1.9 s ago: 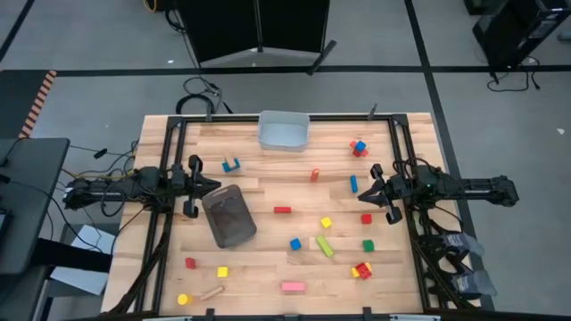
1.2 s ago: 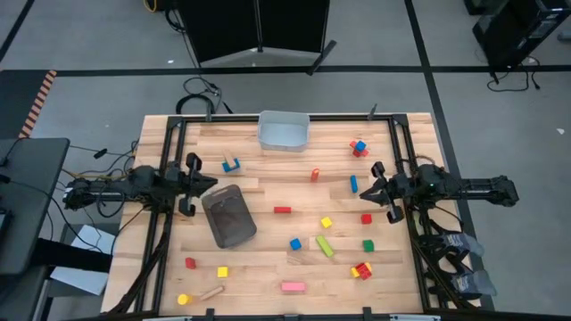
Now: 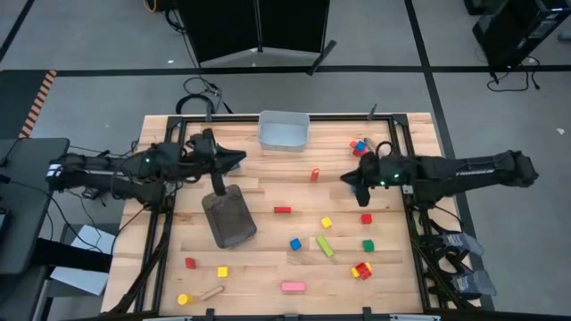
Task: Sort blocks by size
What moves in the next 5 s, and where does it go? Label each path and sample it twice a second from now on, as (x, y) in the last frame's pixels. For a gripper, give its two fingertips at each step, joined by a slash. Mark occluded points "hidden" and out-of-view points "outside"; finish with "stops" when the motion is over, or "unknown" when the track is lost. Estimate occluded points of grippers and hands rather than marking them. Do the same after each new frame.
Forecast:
blue cylinder block: (353, 184) (353, 184) (353, 184) (353, 184) hidden hidden (309, 138) (288, 128) stops
robot's left gripper: (246, 153)/(246, 155) (232, 149)/(235, 157) (234, 154)/(237, 162) (235, 155)/(238, 163) (235, 155)/(238, 163) (234, 155)/(238, 162) (238, 151)/(243, 156) (240, 153)/(245, 158) (242, 160)/(246, 166) (241, 193)/(242, 197) (212, 243)/(212, 250)
robot's right gripper: (341, 179)/(342, 178) (353, 184)/(361, 177) (353, 184)/(366, 175) (351, 186)/(364, 178) (350, 189)/(362, 183) (350, 184)/(352, 182) (306, 140)/(309, 138) (288, 123)/(296, 115) (305, 150)/(313, 136) (314, 182)/(318, 166) (312, 182)/(316, 165)

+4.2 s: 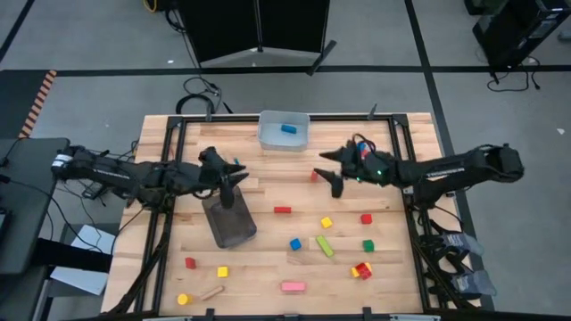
yellow cube: (222, 272) (222, 272) (222, 272) hidden hidden hidden hidden (234, 231) hidden (232, 211) (232, 210)
robot's left gripper: (247, 169)/(249, 175) (228, 214)/(229, 218) (214, 255)/(215, 265) (221, 268)/(222, 284) (223, 266)/(225, 281) (223, 271)/(224, 280) (226, 267)/(227, 276) (231, 210)/(235, 217) (231, 200)/(239, 214) (234, 190)/(244, 209) (223, 193)/(233, 210)
robot's right gripper: (314, 171)/(320, 156) (312, 182)/(316, 165) stops

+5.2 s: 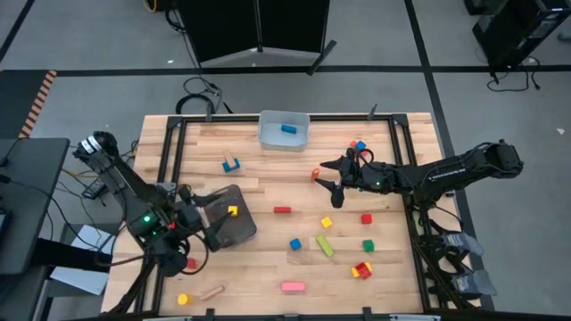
yellow cube: (326, 222) (326, 222) (326, 222) (326, 222) (325, 221) (268, 216) (239, 220) (233, 219) stops
robot's left gripper: (224, 195)/(233, 212) (232, 191)/(243, 205) (234, 189)/(244, 204) (235, 188)/(245, 202) (234, 187)/(245, 201) (235, 183)/(246, 196) (234, 184)/(245, 197) (236, 218)/(241, 234) (198, 246)/(203, 262) (185, 255)/(191, 273) (187, 254)/(192, 273)
robot's right gripper: (315, 179)/(320, 165) (310, 198)/(312, 183) (321, 227)/(317, 211) (327, 230)/(323, 214) (321, 224)/(319, 216) (264, 223)/(263, 214) (240, 227)/(239, 208) (278, 196)/(280, 178) (299, 187)/(302, 170) stops

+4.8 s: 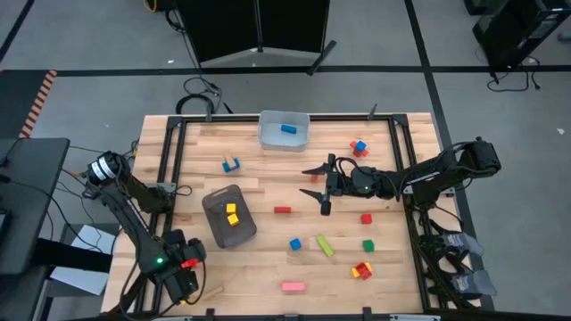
yellow cylinder block: (184, 299) hidden hidden hidden hidden hidden hidden hidden hidden (226, 240) hidden
robot's left gripper: (186, 254)/(191, 273) (182, 255)/(188, 273) (186, 296)/(190, 314) (185, 291)/(190, 308) (180, 288)/(187, 309) (183, 287)/(190, 307) (183, 289)/(189, 306) (184, 292)/(188, 303) (185, 296)/(188, 305) (201, 269)/(205, 277) (251, 184)/(256, 190)

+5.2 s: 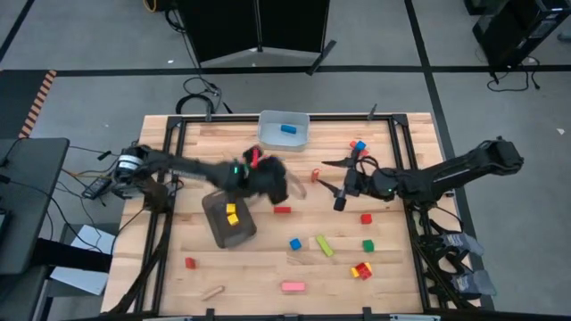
yellow cylinder block: hidden (278, 119) (278, 133) stops
blue cube: (360, 146) (360, 146) hidden hidden (360, 146) hidden hidden hidden hidden (323, 164) (294, 192)
robot's left gripper: (277, 162)/(281, 169) (276, 117)/(281, 121) (276, 115)/(287, 125) (280, 111)/(290, 123) (286, 125)/(293, 139) (287, 133)/(294, 149) (287, 133)/(293, 149) (286, 135)/(292, 151) (287, 137)/(293, 153) (269, 134)/(275, 153) (249, 144)/(256, 163)
robot's right gripper: (317, 179)/(323, 162) (325, 175)/(332, 159) (337, 151)/(348, 140) (349, 144)/(364, 135) (352, 149)/(365, 139) (353, 153)/(365, 143) (356, 153)/(364, 145) (357, 152)/(363, 147) (352, 151)/(356, 145) (326, 173)/(324, 165) (295, 198)/(293, 190)

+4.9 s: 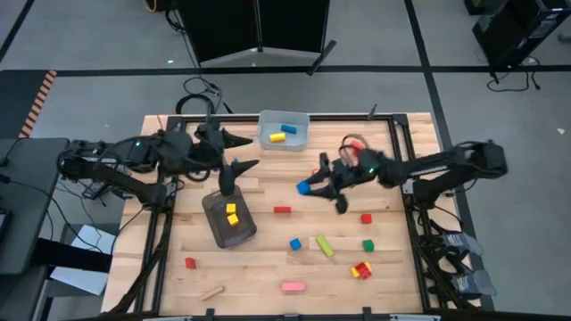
blue cube: (303, 187) (257, 212) (239, 229) stops
plain wooden cylinder block: (212, 292) (212, 292) (212, 292) (212, 292) hidden hidden hidden hidden (246, 222) hidden hidden
robot's left gripper: (253, 141)/(258, 160) (241, 161)/(248, 180) (236, 164)/(244, 183) (233, 212)/(235, 232) (223, 269)/(226, 286) (218, 282)/(222, 298) (218, 285)/(221, 298) (228, 278)/(229, 282) (247, 212)/(249, 217) (290, 172)/(291, 176) (293, 115)/(294, 117)
robot's right gripper: (304, 193)/(302, 185) (259, 217)/(257, 208) (244, 225)/(241, 211) (285, 186)/(286, 170) (304, 172)/(307, 156) (303, 178)/(305, 162) (303, 180)/(305, 164) (303, 178)/(306, 163) (305, 182)/(307, 167) (311, 182)/(313, 167) (316, 191)/(318, 176)

